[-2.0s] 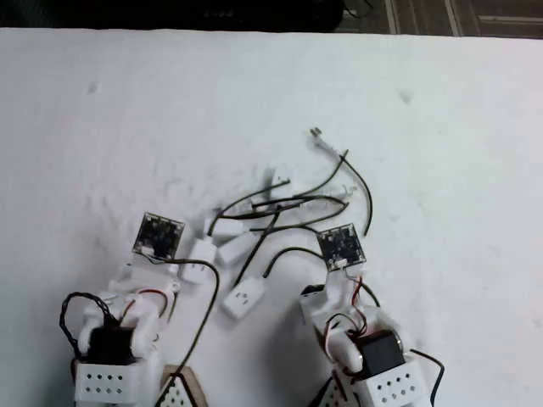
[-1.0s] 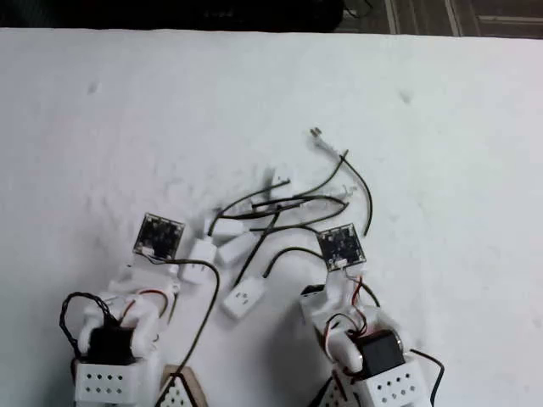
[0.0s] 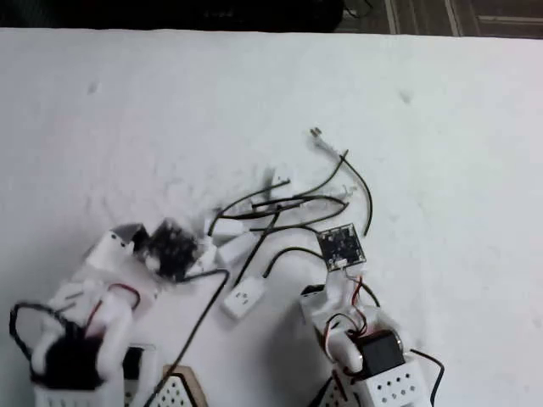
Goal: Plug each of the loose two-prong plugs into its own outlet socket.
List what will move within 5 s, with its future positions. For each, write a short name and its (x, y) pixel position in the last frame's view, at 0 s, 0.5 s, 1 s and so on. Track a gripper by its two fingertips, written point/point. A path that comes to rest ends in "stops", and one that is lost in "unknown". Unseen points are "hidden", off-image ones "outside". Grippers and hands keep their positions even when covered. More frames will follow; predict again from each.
white outlet socket with black cord: (201, 257) (201, 257) (201, 257) (191, 249) (174, 237) (162, 238) (169, 245) (169, 251) (169, 252) (166, 248) (172, 232)
left gripper: (140, 233)/(158, 254) (172, 241)/(194, 265) (188, 247)/(209, 267) (180, 242)/(199, 258) (164, 229)/(182, 246) (153, 230)/(170, 247) (149, 238)/(169, 265) (144, 240)/(166, 272) (151, 240)/(170, 271) (156, 239)/(171, 261) (162, 224)/(179, 242)

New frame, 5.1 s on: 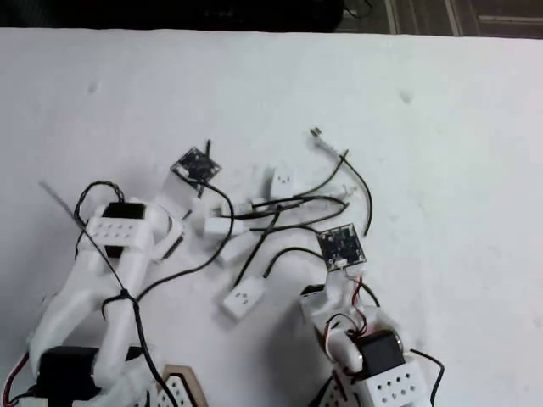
left gripper: (164, 220)/(181, 238) (155, 220)/(176, 250) (159, 221)/(176, 248) (175, 220)/(192, 244) (173, 219)/(194, 244) (143, 231)/(166, 248) (113, 243)/(138, 251) (97, 255)/(124, 259) (99, 265)/(128, 270) stops
right gripper: (316, 288)/(326, 284) (316, 288)/(326, 284) (316, 288)/(326, 284) (316, 288)/(326, 284) (316, 288)/(326, 284) (315, 288)/(325, 284) (315, 288)/(325, 284) (327, 290)/(337, 285) (344, 272)/(355, 265) (336, 225)/(346, 210) (328, 203)/(334, 179)

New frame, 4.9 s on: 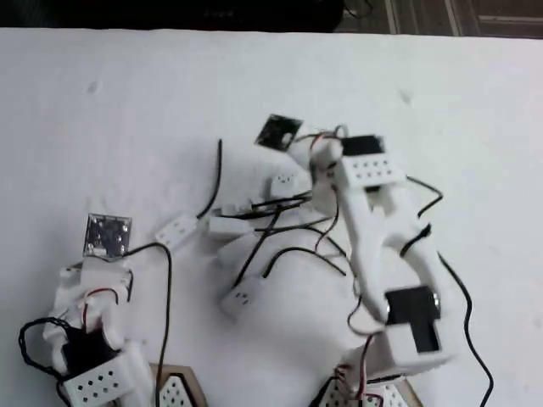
two-prong plug with black cord: (327, 196) (327, 196) (327, 196) (316, 200) (311, 201) (309, 198) (326, 182) (356, 167) (361, 182) (332, 186) (315, 223)
two-prong plug with black cord: (243, 207) (243, 207) (242, 208) (235, 209) (232, 210) (231, 206) (247, 177) (292, 145) (322, 174) hidden (329, 175)
two-prong plug with black cord: (309, 204) (309, 204) (307, 204) (300, 208) stops
left gripper: (97, 268)/(126, 273) (97, 268)/(126, 273) (97, 268)/(126, 273) (97, 268)/(126, 273) (97, 268)/(126, 273) (97, 268)/(126, 273) (97, 268)/(126, 273) (97, 268)/(126, 273) (93, 261)/(121, 265) (73, 228)/(98, 224) (105, 198)/(128, 196)
right gripper: (326, 203)/(333, 179) (337, 203)/(339, 179) (336, 203)/(338, 181) (325, 207)/(325, 190) (318, 207)/(318, 193) (315, 204)/(315, 193) (331, 188)/(331, 177) (359, 174)/(363, 163) (366, 189)/(370, 178) (339, 196)/(346, 185) (319, 233)/(328, 221)

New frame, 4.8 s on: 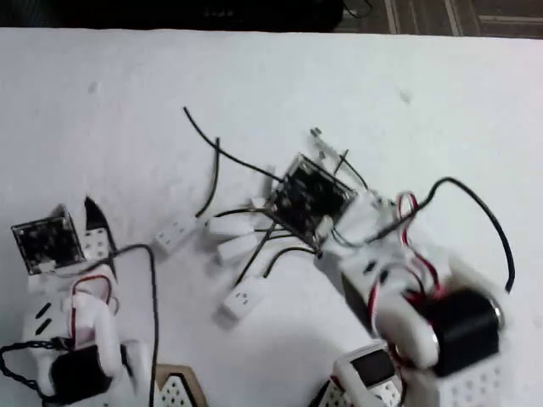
two-prong plug with black cord: (321, 203) (307, 252) (276, 250) (245, 249) (214, 247) (187, 238) (173, 228) stops
left gripper: (62, 203)/(87, 197) (171, 189)/(190, 194) (253, 236)/(265, 249) (177, 228)/(191, 235) (101, 220)/(117, 221) (47, 224)/(65, 219) (35, 238)/(54, 232) stops
right gripper: (325, 213)/(333, 202) (311, 262)/(321, 249) (273, 256)/(281, 243) (243, 255)/(250, 243) (212, 253)/(220, 243) (185, 245)/(193, 235) (170, 234)/(179, 225) stops

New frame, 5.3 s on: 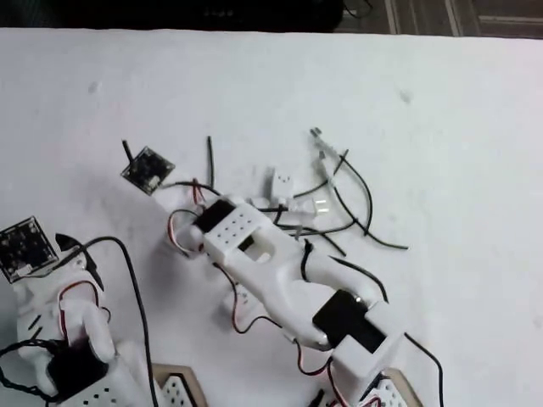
white outlet socket with black cord: (182, 233) (185, 237) (184, 239) (184, 239) (183, 239) (183, 239) (183, 239) (182, 239) (184, 238) (204, 203) (237, 149)
two-prong plug with black cord: (173, 231) (171, 227) (165, 236) (161, 233) (158, 231) (158, 231) (161, 232) (163, 234) (165, 231) (189, 192) (231, 135)
right gripper: (171, 237)/(179, 227) (170, 234)/(178, 225) (163, 242)/(171, 232) (161, 243)/(176, 227) (159, 244)/(181, 222) (160, 245)/(185, 222) (164, 246)/(187, 225) (167, 247)/(190, 228) (169, 244)/(191, 227) (191, 207)/(211, 191) (228, 152)/(248, 137)

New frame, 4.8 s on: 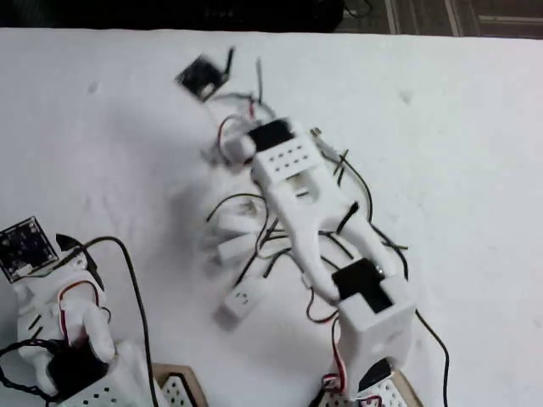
white outlet socket with black cord: (229, 153) (248, 142) (259, 136) stops
two-prong plug with black cord: (221, 140) (244, 128) (258, 121) stops
two-prong plug with black cord: (297, 208) (297, 208) (297, 208) (297, 208) (297, 208) (297, 208) (297, 208) (300, 201) (268, 209) (237, 217) (212, 224)
white outlet socket with black cord: (283, 188) (283, 188) (283, 188) (283, 188) (283, 188) (283, 188) (283, 188) (286, 183) (271, 178) (257, 173) (245, 169)
left gripper: (37, 240)/(56, 233) (39, 241)/(58, 234) (45, 239)/(64, 233) (51, 236)/(71, 231) (52, 236)/(72, 231) (52, 236)/(72, 231) (52, 236)/(72, 231) (52, 236)/(72, 231) (92, 219)/(111, 218) (132, 203)/(150, 205) (165, 190)/(181, 194)
right gripper: (219, 157)/(239, 141) (241, 146)/(260, 132) (253, 139)/(276, 124) (273, 162)/(288, 139) (298, 198)/(299, 168) (305, 220)/(305, 191) (306, 216)/(306, 203) (309, 209)/(309, 198) (276, 219)/(279, 208) (243, 229)/(249, 218) (216, 237)/(225, 226)

